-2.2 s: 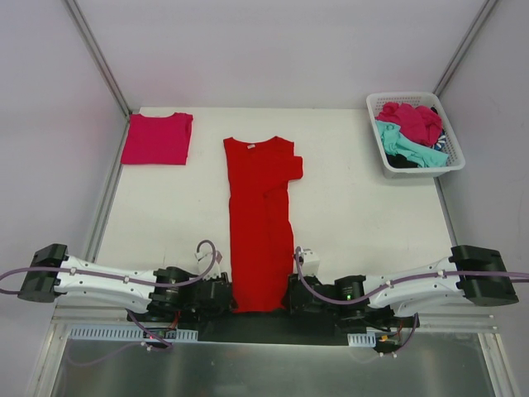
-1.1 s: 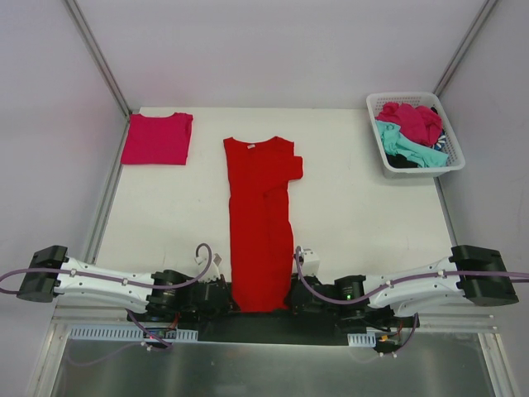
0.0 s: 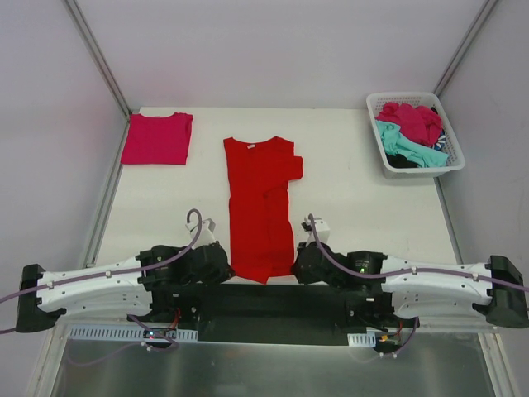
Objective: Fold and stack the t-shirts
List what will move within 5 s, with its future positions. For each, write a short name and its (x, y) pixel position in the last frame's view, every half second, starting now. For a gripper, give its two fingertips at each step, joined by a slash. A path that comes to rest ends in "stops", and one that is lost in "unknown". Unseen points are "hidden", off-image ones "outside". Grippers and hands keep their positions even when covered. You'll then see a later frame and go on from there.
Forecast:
red t-shirt: (261, 207) (261, 203) (261, 200) (261, 197) (261, 191) stops
robot's left gripper: (233, 271)/(234, 271) (234, 259)/(234, 259) (234, 249)/(235, 248) (232, 236)/(233, 235) (233, 204)/(234, 203) (237, 202)/(238, 202) (238, 191)/(239, 191) (239, 195)/(240, 194) (236, 186)/(242, 183) (232, 180)/(243, 176) (221, 171)/(234, 167)
robot's right gripper: (292, 269)/(292, 269) (289, 258)/(289, 258) (289, 245)/(289, 245) (286, 230)/(286, 230) (285, 195)/(285, 195) (276, 194)/(276, 194) (277, 199)/(277, 199) (282, 196)/(282, 196) (283, 190)/(283, 190) (277, 176)/(287, 175) (288, 182)/(297, 180)

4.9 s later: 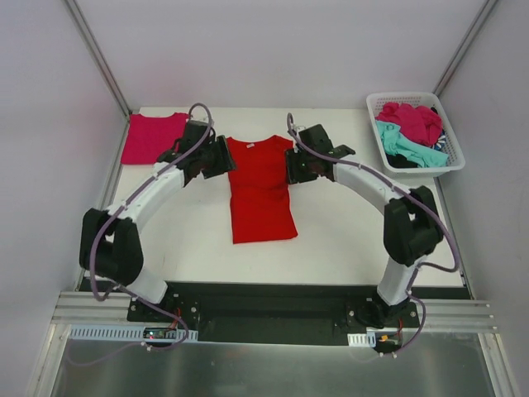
red t-shirt: (261, 188) (261, 188) (261, 188) (261, 188) (261, 188) (261, 188) (261, 188) (258, 195) (254, 205) stops
robot's left gripper: (224, 170)/(236, 166) (229, 220)/(241, 218) (233, 242)/(246, 238) (235, 241)/(247, 237) (230, 241)/(242, 237) (230, 240)/(243, 237) (237, 235)/(238, 235) (233, 244)/(234, 244) (233, 256)/(233, 255) stops
robot's right gripper: (286, 181)/(295, 179) (300, 215)/(308, 213) (290, 239)/(296, 238) (291, 238)/(297, 236) (295, 233)/(301, 232) (292, 235)/(297, 234) (291, 233)/(295, 233) (298, 242)/(300, 242) (291, 255)/(299, 253) (287, 256)/(293, 256) (282, 251)/(282, 251)

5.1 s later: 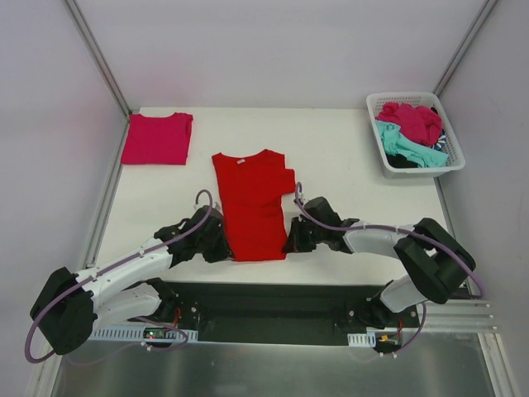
red t-shirt: (254, 205) (262, 210) (268, 218) (269, 207) (270, 205) (273, 198) (274, 190) (273, 178) (275, 173) (274, 163) (273, 157)
robot's left gripper: (233, 255)/(234, 255) (233, 259)/(234, 259) (233, 256)/(234, 256) (237, 220)/(238, 220) (235, 208)/(236, 208) (238, 192)/(238, 191) (237, 176)/(238, 176) (237, 154)/(238, 154) (240, 154)/(241, 153) (239, 130)/(239, 130) (239, 141)/(239, 141)
robot's right gripper: (282, 251)/(282, 251) (290, 258)/(290, 258) (294, 267)/(294, 267) (299, 226)/(299, 226) (297, 211)/(297, 211) (296, 190)/(296, 190) (294, 173)/(294, 173) (292, 157)/(292, 157) (295, 154)/(295, 154) (294, 139)/(294, 139) (294, 156)/(294, 156)

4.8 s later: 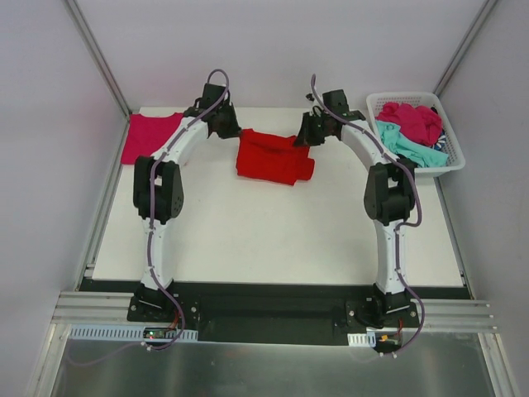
red t-shirt: (274, 157) (272, 157) (274, 198) (274, 215) (273, 211) (276, 208) (277, 204) stops
robot's left gripper: (239, 132)/(240, 132) (235, 154)/(236, 154) (230, 202)/(231, 202) (232, 208)/(233, 207) (236, 173)/(237, 173) (243, 179)/(244, 179) (242, 177)/(245, 177) (230, 162)/(250, 157) (230, 149)/(253, 145) (240, 180)/(261, 176) (247, 174)/(268, 170)
robot's right gripper: (295, 145)/(295, 145) (296, 170)/(296, 170) (306, 219)/(306, 219) (298, 222)/(298, 222) (303, 183)/(303, 183) (299, 190)/(299, 190) (298, 186)/(298, 186) (297, 175)/(304, 174) (290, 166)/(298, 164) (288, 187)/(292, 185) (282, 174)/(285, 173)

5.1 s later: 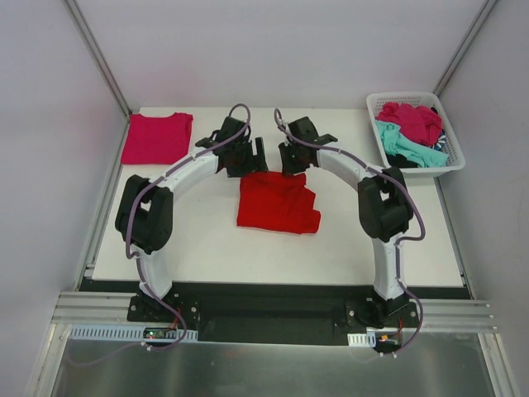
robot's left gripper: (247, 174)/(267, 170) (241, 177)/(262, 173) (237, 176)/(258, 172) (235, 180)/(256, 176) (233, 184)/(255, 180) (232, 183)/(254, 178) (209, 190)/(230, 181) (202, 201)/(218, 187) (171, 162)/(188, 149) (157, 147)/(174, 140) (136, 158)/(153, 151)
robot's right gripper: (283, 174)/(287, 173) (280, 181)/(285, 179) (277, 189)/(281, 188) (277, 172)/(281, 171) (275, 177)/(279, 176) (277, 162)/(285, 159) (296, 204)/(304, 200) (295, 214)/(303, 210) (286, 208)/(293, 205) (290, 216)/(297, 212) (293, 218)/(300, 214)

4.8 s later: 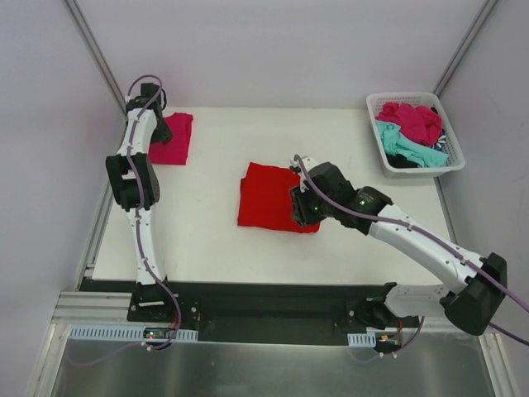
folded magenta t-shirt: (158, 139) (158, 140) (160, 144) (173, 159) (191, 182) (197, 190) (203, 197) stops
robot's left gripper: (144, 151)/(161, 145) (138, 165)/(154, 158) (145, 170)/(158, 164) (158, 185)/(172, 180) (179, 210)/(193, 207) (186, 221)/(203, 217) (198, 184)/(218, 176) (242, 197)/(259, 190) (240, 200)/(257, 193) (241, 203)/(257, 196) (247, 194)/(262, 187)
robot's right gripper: (292, 217)/(300, 213) (294, 220)/(301, 217) (293, 216)/(300, 212) (296, 216)/(303, 212) (299, 221)/(306, 217) (292, 229)/(300, 225) (292, 218)/(301, 215) (308, 213)/(316, 214) (309, 204)/(316, 205) (314, 198)/(321, 200) (314, 198)/(320, 200)

